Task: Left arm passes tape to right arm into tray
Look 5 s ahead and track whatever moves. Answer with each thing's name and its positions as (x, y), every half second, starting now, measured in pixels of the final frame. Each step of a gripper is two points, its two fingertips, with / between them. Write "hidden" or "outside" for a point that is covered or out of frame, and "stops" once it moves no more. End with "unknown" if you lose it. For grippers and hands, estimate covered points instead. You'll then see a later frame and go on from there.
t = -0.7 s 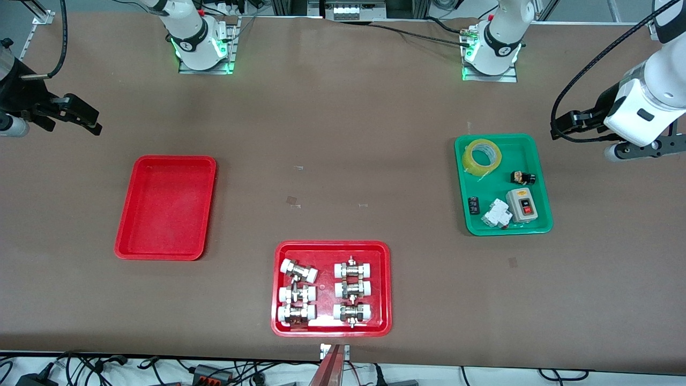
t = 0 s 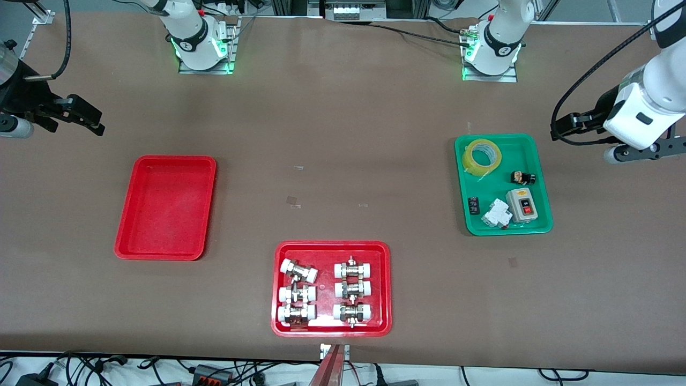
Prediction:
yellow tape roll: (481, 157) (481, 157) (481, 157) (481, 157) (481, 157) (491, 154) (481, 145) (419, 156) (342, 179) (316, 179) (299, 196)
robot's left gripper: (553, 136)/(595, 130) (531, 158)/(566, 152) (496, 153)/(525, 148) (485, 156)/(511, 150) (483, 157)/(502, 152) (496, 152)/(502, 150) (513, 140)/(520, 137) (443, 147)/(451, 146) (337, 169)/(342, 165) (322, 167)/(327, 162) (307, 194)/(312, 190)
robot's right gripper: (57, 129)/(100, 132) (57, 129)/(100, 132) (58, 128)/(100, 132) (58, 128)/(100, 132) (58, 128)/(100, 132) (58, 128)/(101, 132) (58, 128)/(101, 132) (59, 129)/(102, 133) (64, 131)/(105, 135) (81, 127)/(120, 127) (157, 136)/(180, 126)

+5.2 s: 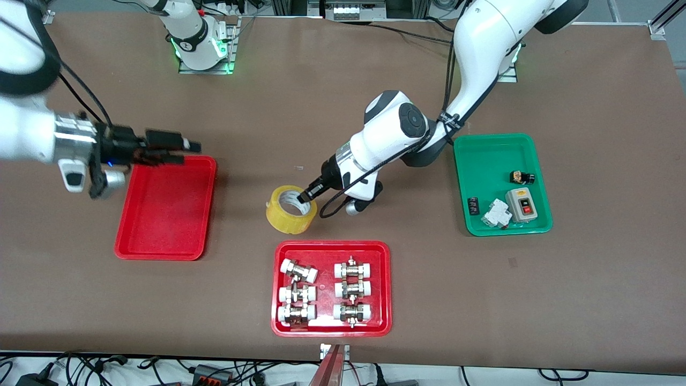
yellow tape roll: (290, 209) (284, 203) (281, 200) (281, 199) (282, 206) (258, 215) (227, 210) (197, 205) (171, 201) stops
robot's left gripper: (299, 200)/(303, 197) (288, 191)/(292, 187) (286, 190)/(290, 185) (286, 189)/(290, 185) (285, 193)/(293, 184) (330, 199)/(354, 184) (456, 177)/(488, 175) (513, 147)/(553, 144) (498, 136)/(538, 135) (549, 150)/(592, 146) (535, 128)/(578, 124)
robot's right gripper: (183, 157)/(199, 146) (232, 206)/(249, 192) (254, 213)/(273, 198) (260, 212)/(272, 203) (261, 212)/(273, 203) (241, 216)/(251, 209) (163, 205)/(168, 198) (160, 199)/(164, 191) (148, 208)/(160, 193) (117, 221)/(141, 201) (92, 169)/(130, 159)

